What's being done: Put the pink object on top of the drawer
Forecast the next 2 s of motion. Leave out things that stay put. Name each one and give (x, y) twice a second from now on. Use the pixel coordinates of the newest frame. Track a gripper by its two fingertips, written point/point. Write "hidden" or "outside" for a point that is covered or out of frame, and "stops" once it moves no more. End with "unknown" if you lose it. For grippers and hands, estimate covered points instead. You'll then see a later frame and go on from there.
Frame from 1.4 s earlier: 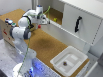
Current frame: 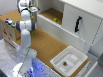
gripper: (28, 15)/(27, 16) (28, 16)/(26, 16) (28, 15)/(26, 16) (31, 14)/(26, 15) (34, 16)/(28, 16)

